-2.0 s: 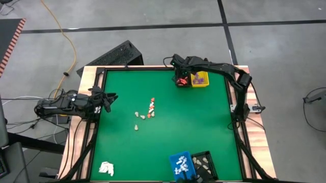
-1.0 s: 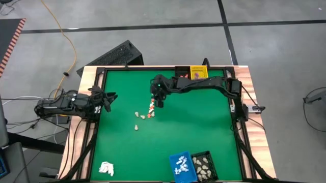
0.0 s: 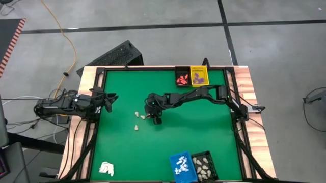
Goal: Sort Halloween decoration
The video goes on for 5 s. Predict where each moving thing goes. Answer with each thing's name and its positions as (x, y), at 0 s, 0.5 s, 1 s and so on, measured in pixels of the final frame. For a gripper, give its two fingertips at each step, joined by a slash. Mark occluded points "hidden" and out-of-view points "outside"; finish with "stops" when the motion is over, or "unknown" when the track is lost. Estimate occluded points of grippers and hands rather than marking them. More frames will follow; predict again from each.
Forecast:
red candy-shaped decoration: (149, 116) (149, 116) (151, 117) hidden hidden (150, 116) hidden hidden hidden (183, 82) hidden
robot's right gripper: (148, 117)/(147, 113) (149, 117)/(149, 114) (148, 115)/(148, 115) (147, 118)/(147, 117) (152, 120)/(151, 114) (151, 116)/(151, 116) (150, 102)/(151, 101) (177, 69)/(177, 69) (183, 73)/(184, 73) (180, 75)/(183, 72) (166, 87)/(167, 83)

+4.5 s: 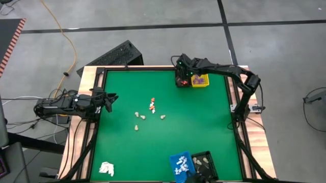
small beige skull: (163, 117) (163, 117) (163, 117) (162, 117) (161, 117) (167, 119) (185, 135) hidden hidden (206, 164) (206, 164)
robot's right gripper: (180, 75)/(183, 72) (166, 87)/(167, 83) (163, 115)/(162, 110) (163, 120)/(162, 115) (163, 118)/(163, 117) (166, 118)/(166, 117) (192, 142)/(192, 142) (205, 162)/(205, 160) (205, 165)/(207, 160) (170, 134)/(171, 128) (146, 119)/(147, 114)

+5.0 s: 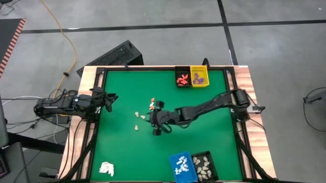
small beige skull: (143, 117) (143, 117) (143, 117) (143, 117) (145, 115) (174, 140) (198, 162) (199, 169) (199, 169) hidden hidden
robot's right gripper: (146, 119)/(147, 114) (141, 117)/(142, 112) (142, 119)/(143, 115) (143, 118)/(143, 117) (143, 117)/(143, 115) (171, 141)/(171, 139) (200, 159)/(201, 156) (204, 166)/(206, 164) (204, 168)/(206, 163) (182, 149)/(185, 142) (142, 129)/(143, 122)

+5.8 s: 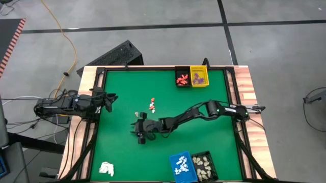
robot's right gripper: (131, 131)/(132, 125) (134, 130)/(135, 125) (136, 127)/(136, 126) (134, 125)/(134, 125) (139, 128)/(139, 127) (144, 129)/(144, 126) (146, 131)/(145, 123) (146, 132)/(145, 123) (146, 133)/(146, 124) (146, 130)/(147, 126) (146, 129)/(147, 124)

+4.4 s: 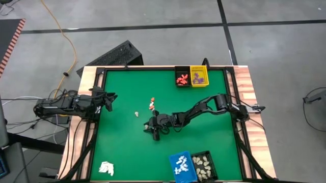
small beige skull: (147, 127) (148, 127) (166, 136) hidden hidden hidden (204, 161) stops
robot's right gripper: (146, 130)/(147, 126) (146, 130)/(146, 125) (163, 139)/(163, 135) (194, 168)/(195, 163) (207, 168)/(210, 162) (195, 163)/(197, 154) (153, 126)/(155, 117) (135, 117)/(138, 110) (135, 116)/(137, 109) (136, 116)/(138, 112) (136, 115)/(137, 114)

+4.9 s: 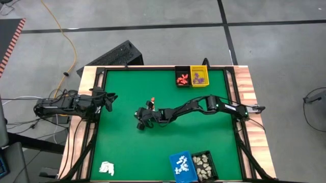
small beige skull: (137, 114) (142, 118) (176, 140) hidden (199, 170) (200, 169) stops
robot's right gripper: (137, 116)/(137, 114) (139, 118)/(140, 116) (176, 139)/(177, 137) (202, 158)/(203, 156) (206, 169)/(208, 166) (200, 166)/(205, 159) (166, 118)/(170, 112) (152, 111)/(156, 105) (151, 108)/(156, 104) (153, 110)/(156, 108) (153, 112)/(153, 112)

